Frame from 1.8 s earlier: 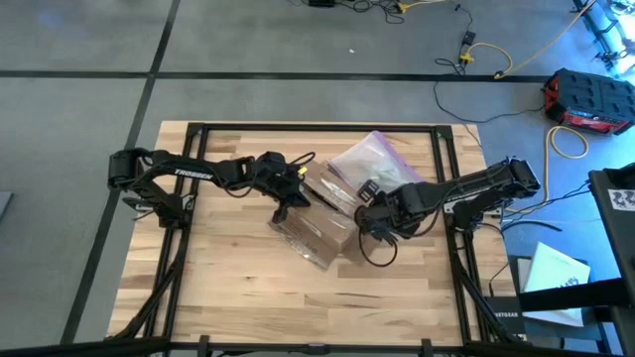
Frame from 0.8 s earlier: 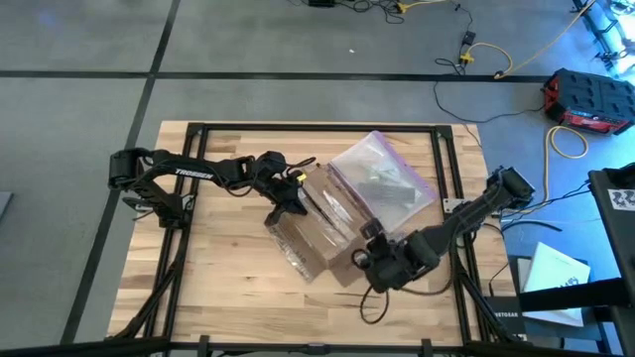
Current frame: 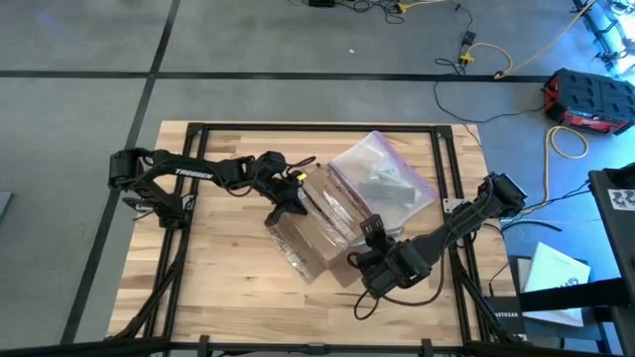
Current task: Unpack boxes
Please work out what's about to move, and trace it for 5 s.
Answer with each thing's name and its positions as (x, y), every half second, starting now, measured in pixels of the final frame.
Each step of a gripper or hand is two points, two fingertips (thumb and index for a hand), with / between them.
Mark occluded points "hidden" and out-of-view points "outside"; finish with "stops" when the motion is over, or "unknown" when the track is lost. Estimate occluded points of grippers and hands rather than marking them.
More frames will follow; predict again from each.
gray utility knife: (382, 238) (384, 238) (385, 238) (386, 237) (387, 236) (386, 236) (384, 236) (382, 236) (382, 234) (385, 228) (389, 223)
robot's right gripper: (368, 241)/(367, 238) (370, 240)/(368, 237) (371, 242)/(369, 239) (371, 239)/(370, 236) (372, 238)/(371, 235) (371, 237)/(370, 234) (368, 236)/(366, 233) (364, 237)/(363, 234) (365, 235)/(364, 232) (370, 231)/(369, 229) (375, 224)/(373, 222)

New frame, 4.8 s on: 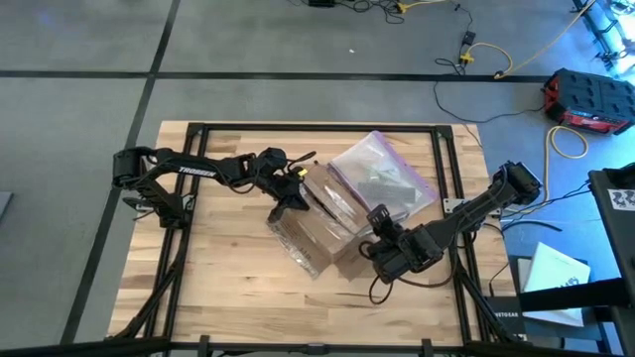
gray utility knife: (389, 224) (389, 221) (390, 219) (391, 217) (393, 215) (396, 214) (398, 213) hidden hidden hidden hidden
robot's left gripper: (307, 214)/(307, 214) (307, 214)/(307, 214) (307, 214)/(307, 214) (307, 213)/(307, 213) (307, 211)/(307, 211) (307, 211)/(307, 211) (307, 211)/(307, 211) (308, 209)/(308, 209) (310, 212)/(310, 212) (313, 205)/(313, 205) (301, 142)/(301, 142)
robot's right gripper: (374, 227)/(373, 224) (375, 224)/(373, 221) (376, 222)/(374, 220) (379, 218)/(377, 216) (380, 216)/(379, 214) (383, 214)/(381, 211) (385, 210)/(384, 207) (381, 224)/(380, 221) (369, 243)/(370, 239) (349, 242)/(351, 238) (339, 280)/(339, 276)

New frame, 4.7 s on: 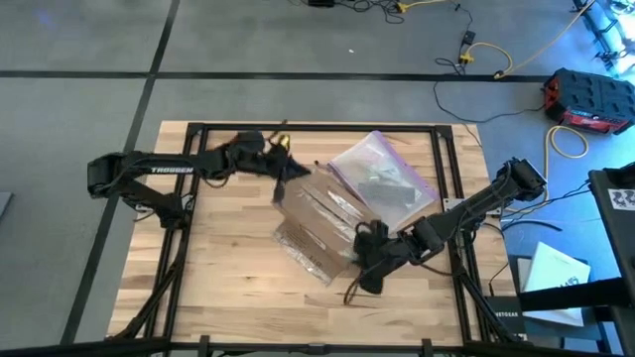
human hand: outside outside outside outside (118, 60)/(125, 58) (82, 153)/(90, 148) (9, 282)/(17, 275) outside outside outside outside
robot's left gripper: (311, 176)/(311, 176) (306, 143)/(306, 143) (331, 161)/(331, 161) (301, 190)/(301, 190) (286, 187)/(286, 187) (292, 210)/(292, 210) (284, 225)/(284, 225) (281, 226)/(281, 226) (297, 213)/(297, 213) (307, 228)/(307, 228) (310, 232)/(310, 232)
robot's right gripper: (351, 260)/(352, 256) (333, 282)/(333, 278) (329, 279)/(329, 275) (343, 262)/(344, 258) (366, 248)/(367, 244) (378, 234)/(380, 231) (362, 201)/(364, 198) (373, 188)/(374, 185) (358, 241)/(359, 237) (351, 245)/(351, 241) (354, 250)/(354, 246)

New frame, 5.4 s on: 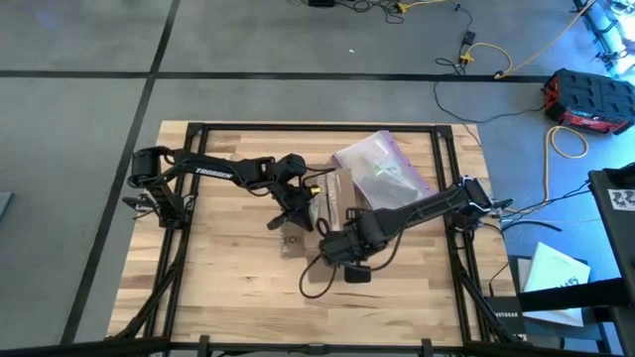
robot's right gripper: (351, 249)/(351, 245) (362, 244)/(362, 240) (362, 240)/(362, 236) (362, 239)/(361, 235) (362, 238)/(361, 234) (366, 235)/(366, 231) (362, 237)/(361, 233) (365, 238)/(364, 234) (371, 232)/(370, 229) (375, 223)/(374, 219) (380, 220)/(378, 217)

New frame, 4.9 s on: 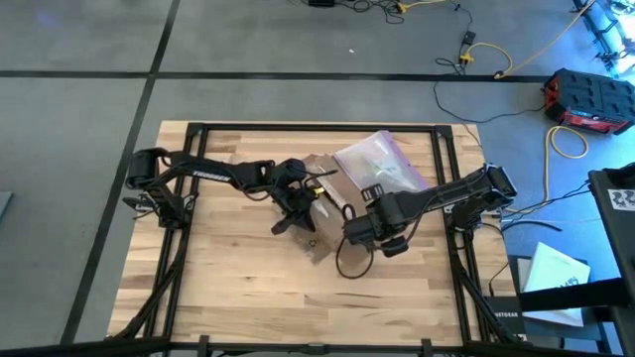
robot's left gripper: (312, 233)/(312, 233) (319, 222)/(319, 222) (318, 219)/(318, 219) (317, 223)/(317, 223) stops
robot's right gripper: (380, 220)/(378, 216) (376, 220)/(375, 216) (375, 220)/(372, 217) (373, 214)/(370, 211) (373, 216)/(371, 212) (372, 218)/(369, 215) (371, 219)/(369, 216) (372, 219)/(370, 216) (374, 216)/(371, 213) (370, 226)/(367, 223) (360, 236)/(357, 233)

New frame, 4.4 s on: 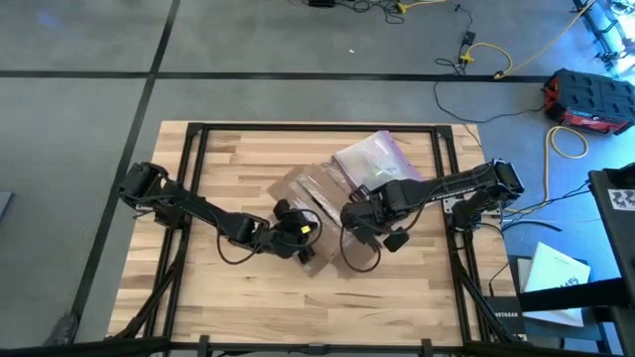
robot's left gripper: (317, 225)/(317, 225) (317, 224)/(317, 224) (317, 225)/(317, 225) (321, 224)/(321, 224) (328, 229)/(328, 229) (328, 228)/(328, 228) (327, 237)/(327, 237) (326, 222)/(326, 222) (312, 209)/(312, 209) (309, 212)/(309, 212) (309, 213)/(309, 213)
robot's right gripper: (371, 224)/(368, 221) (364, 234)/(361, 231) (358, 217)/(357, 212) (384, 228)/(386, 225) (390, 235)/(392, 232) (391, 244)/(393, 240) (389, 246)/(394, 238) (374, 242)/(378, 232) (343, 214)/(346, 203) (318, 212)/(322, 201) (329, 213)/(334, 203)

